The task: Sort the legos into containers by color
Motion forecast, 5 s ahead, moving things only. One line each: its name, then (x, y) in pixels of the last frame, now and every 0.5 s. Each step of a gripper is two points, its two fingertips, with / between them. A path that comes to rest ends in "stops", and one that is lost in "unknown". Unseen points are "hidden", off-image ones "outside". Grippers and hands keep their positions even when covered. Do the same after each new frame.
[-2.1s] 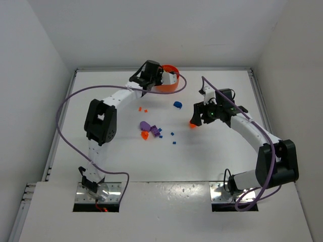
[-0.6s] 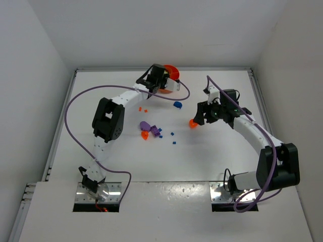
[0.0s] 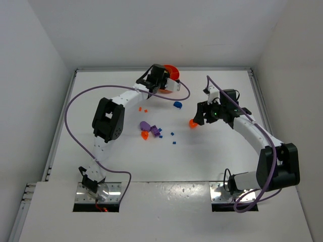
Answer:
rounded light purple lego: (145, 126) (145, 126) (145, 126) (145, 126) (145, 126) (145, 126) (145, 127) hidden hidden (205, 148) (203, 146)
rectangular purple lego brick: (155, 131) (155, 131) (155, 131) (155, 131) (155, 131) (155, 131) (155, 131) (167, 135) (181, 139) stops
round orange lego: (145, 135) (145, 135) (145, 135) (145, 135) (145, 135) (146, 136) (146, 136) (149, 140) (151, 144) stops
robot's left gripper: (156, 73)/(156, 80) (156, 68)/(157, 76) (120, 71)/(135, 80) (104, 96)/(121, 100) (94, 99)/(112, 100) (94, 100)/(111, 101) (94, 101)/(111, 102) stops
robot's right gripper: (193, 120)/(203, 117) (194, 120)/(204, 116) (178, 119)/(185, 114) (143, 120)/(150, 113) (141, 129)/(148, 121) (139, 129)/(146, 121) (143, 131)/(149, 123) (146, 131)/(150, 126) (170, 127)/(174, 120) (202, 152)/(205, 146) (201, 149)/(204, 142)

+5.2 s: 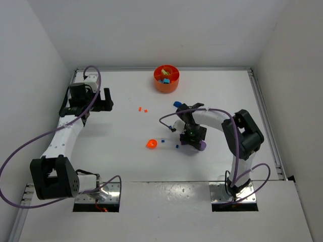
rounded light purple lego: (201, 145) (200, 145) (200, 145) hidden hidden (177, 80) (176, 75) (175, 71) (173, 74) (172, 75) (172, 81)
robot's left gripper: (96, 102)/(112, 103) (95, 102)/(112, 103) (95, 102)/(112, 103) (95, 102)/(112, 103) (96, 99)/(112, 100) (99, 97)/(115, 98) (102, 100)/(117, 101) (103, 101)/(118, 102) stops
robot's right gripper: (200, 149)/(203, 141) (199, 148)/(203, 140) (198, 147)/(201, 141) (186, 123)/(191, 117) (180, 94)/(187, 91) (176, 82)/(181, 80) (175, 78)/(179, 75) (173, 74)/(178, 71) (172, 76)/(176, 73) (171, 77)/(175, 74) (169, 78)/(177, 73)

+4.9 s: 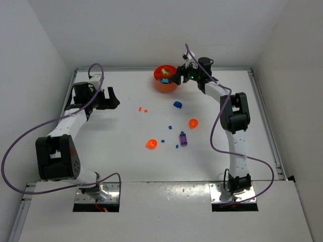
rectangular purple lego brick: (183, 140) (183, 140) (183, 140) (183, 140) (183, 140) (185, 140) (184, 139) (180, 121) hidden hidden hidden
robot's left gripper: (105, 102)/(119, 102) (104, 100)/(118, 100) (102, 106)/(118, 107) (99, 105)/(115, 108) (99, 106)/(115, 108) (100, 112)/(116, 114) (100, 112)/(116, 115) (101, 109)/(117, 113) (102, 106)/(118, 110) (106, 110)/(121, 113) (105, 110)/(119, 113)
robot's right gripper: (170, 78)/(176, 73) (177, 81)/(183, 76) (185, 121)/(192, 118) (180, 138)/(188, 134) (179, 137)/(187, 133) (180, 138)/(187, 134) (181, 139)/(185, 138) (176, 121)/(180, 120) (173, 84)/(178, 83) (176, 64)/(180, 63) (176, 61)/(180, 60)

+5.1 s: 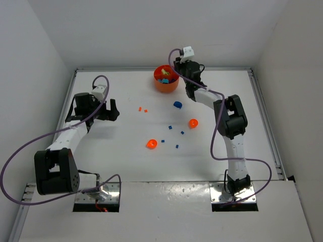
rounded light purple lego: (172, 81) (172, 81) (172, 81) (172, 81) (172, 81) (172, 81) (172, 81) (171, 81) (168, 82) (164, 81) (163, 81)
rectangular purple lego brick: hidden hidden (173, 79) (173, 79) (173, 79) (173, 79) (173, 79) (172, 80) (169, 80) (166, 81) (164, 81)
robot's right gripper: (176, 61)/(180, 60) (173, 69)/(179, 67) (173, 70)/(181, 68) (181, 50)/(190, 48) (176, 60)/(183, 58) (175, 64)/(181, 62) (176, 68)/(182, 65) (177, 71)/(182, 68) (176, 74)/(181, 71) (174, 78)/(180, 74) (174, 74)/(183, 66)

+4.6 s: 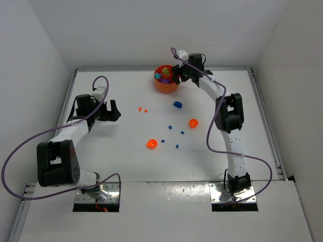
rounded light purple lego: (164, 81) (163, 81) (163, 81) (162, 81) (161, 80) (159, 79) (159, 79) (159, 78) (159, 76) (159, 75) (160, 74)
rectangular purple lego brick: (165, 81) (164, 81) (164, 81) (163, 81) (162, 81) (160, 79) (159, 79) (159, 79) (158, 76) stops
robot's right gripper: (173, 79)/(181, 74) (174, 73)/(184, 65) (176, 76)/(187, 67) (171, 80)/(183, 70) (168, 83)/(179, 73) (165, 78)/(177, 71) (174, 72)/(188, 63) (175, 73)/(188, 64) (175, 78)/(187, 69) (173, 80)/(185, 70) (172, 82)/(183, 73)

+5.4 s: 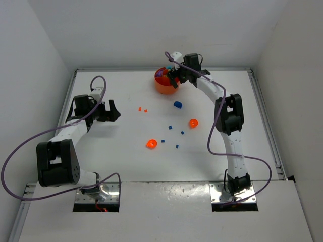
rounded blue lego: (178, 104) (178, 104) (178, 104) (178, 104) (178, 104) (177, 104) (176, 77) (179, 70) (179, 74) (176, 81) (175, 82)
robot's left gripper: (106, 113)/(120, 114) (106, 113)/(120, 114) (103, 106)/(117, 109) (107, 107)/(120, 112) (104, 107)/(118, 113) (103, 107)/(117, 113) (104, 110)/(118, 115) (103, 109)/(118, 114) (104, 109)/(118, 114) stops
robot's right gripper: (171, 83)/(182, 73) (171, 82)/(182, 72) (174, 87)/(186, 77) (175, 97)/(181, 92) (175, 104)/(180, 100) (178, 105)/(179, 104) (177, 77)/(177, 76) (181, 70)/(181, 70) (180, 74)/(180, 75) (176, 80)/(177, 82) (172, 78)/(176, 82)

